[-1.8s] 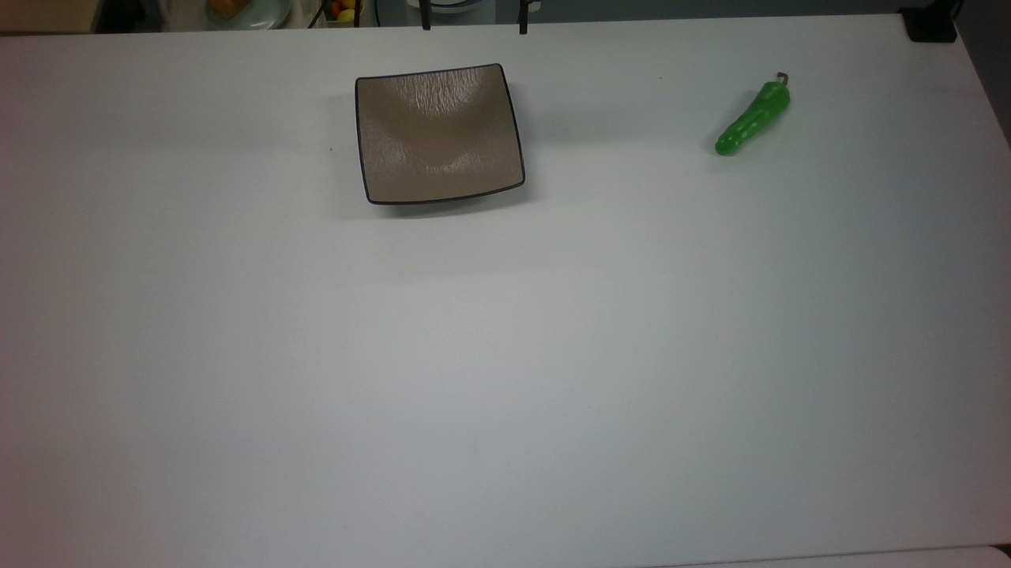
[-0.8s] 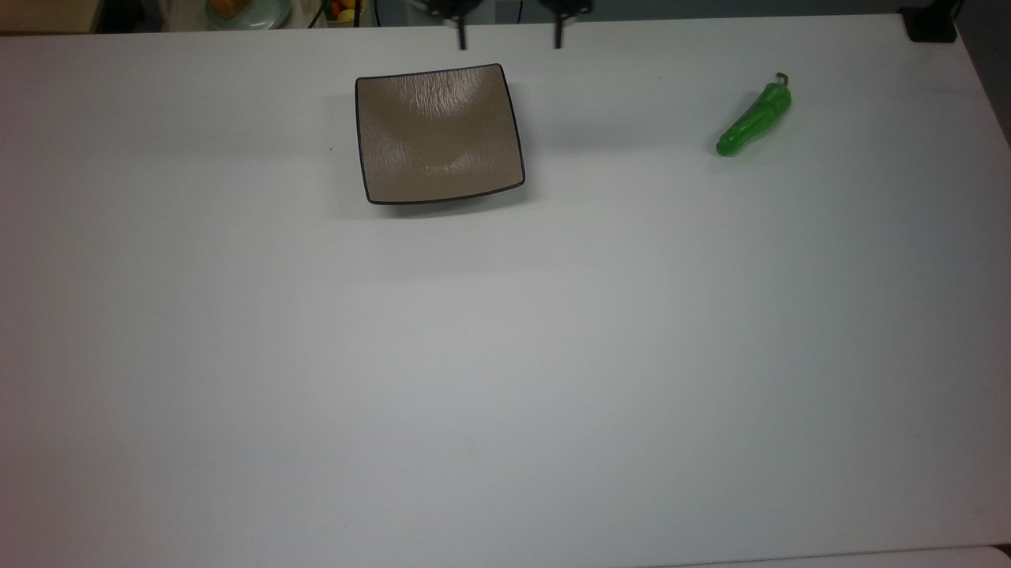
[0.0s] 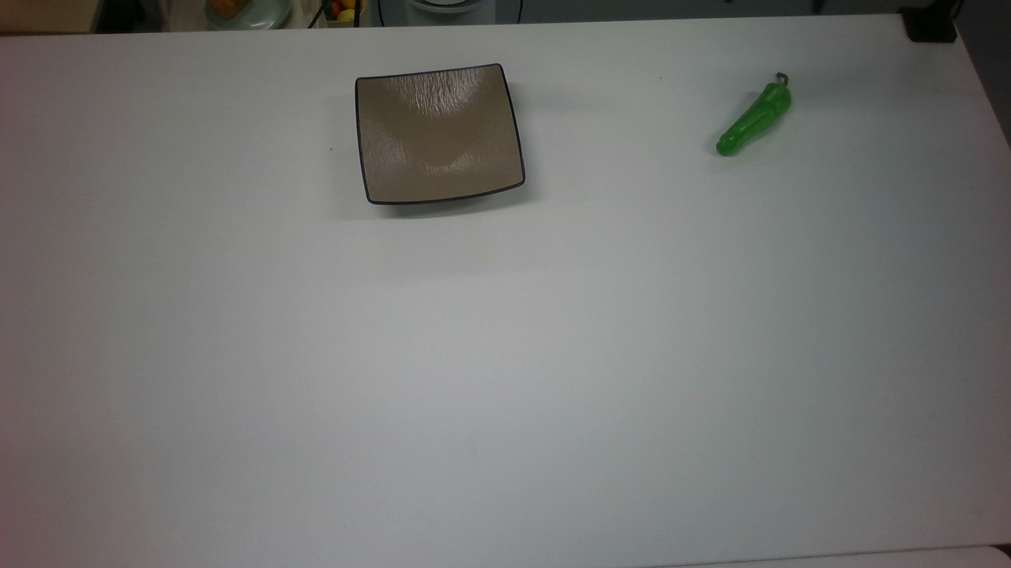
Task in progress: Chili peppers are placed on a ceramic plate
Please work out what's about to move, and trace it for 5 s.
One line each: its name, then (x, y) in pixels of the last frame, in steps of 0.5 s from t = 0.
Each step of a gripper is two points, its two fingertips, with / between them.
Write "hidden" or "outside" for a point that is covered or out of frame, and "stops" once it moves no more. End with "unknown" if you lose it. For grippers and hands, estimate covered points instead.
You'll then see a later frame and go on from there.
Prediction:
green chili pepper: (755, 118) (755, 118) (755, 118) (755, 118) (755, 118) (752, 116) (750, 114) (754, 111) (756, 104) (733, 106) (641, 87)
black two-finger gripper: (730, 2)/(815, 13) (759, 57)/(837, 73) (759, 88)/(830, 107) (739, 103)/(805, 124) (722, 110)/(784, 133) (728, 120)/(766, 133) (733, 124)/(759, 133) (737, 123)/(763, 132) (739, 122)/(769, 130) (716, 126)/(749, 131) (625, 108)/(660, 110)

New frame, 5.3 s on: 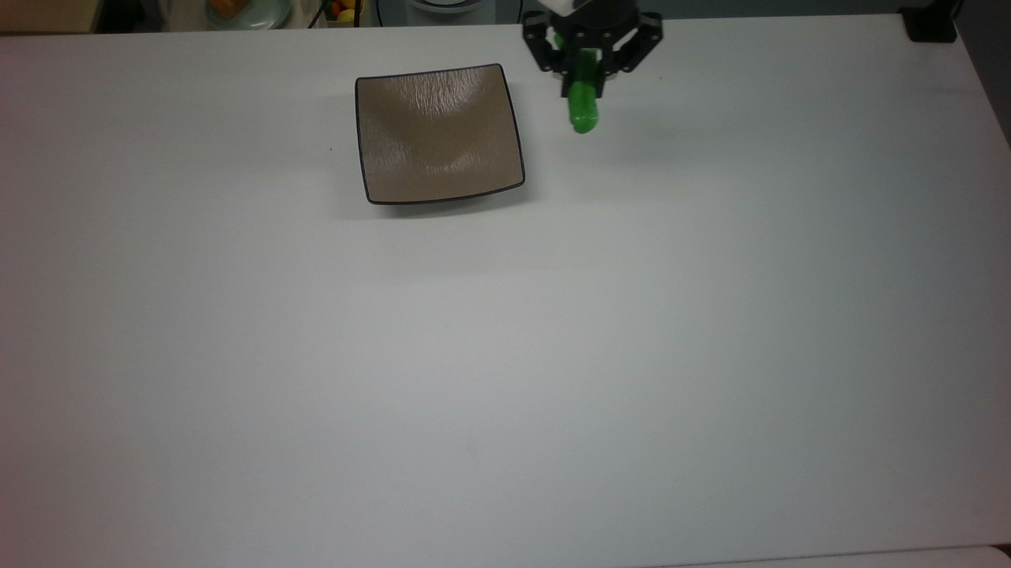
green chili pepper: (580, 74) (501, 90) (473, 99) (450, 113) (428, 128) (425, 135) (431, 138) stops
black two-finger gripper: (564, 96)/(600, 96) (481, 111)/(517, 112) (454, 117)/(487, 118) (432, 127)/(463, 130) (410, 145)/(439, 149) (405, 150)/(434, 156) (411, 152)/(439, 158) (404, 151)/(447, 162) (395, 148)/(457, 164) (392, 147)/(460, 164) (375, 88)/(457, 105)

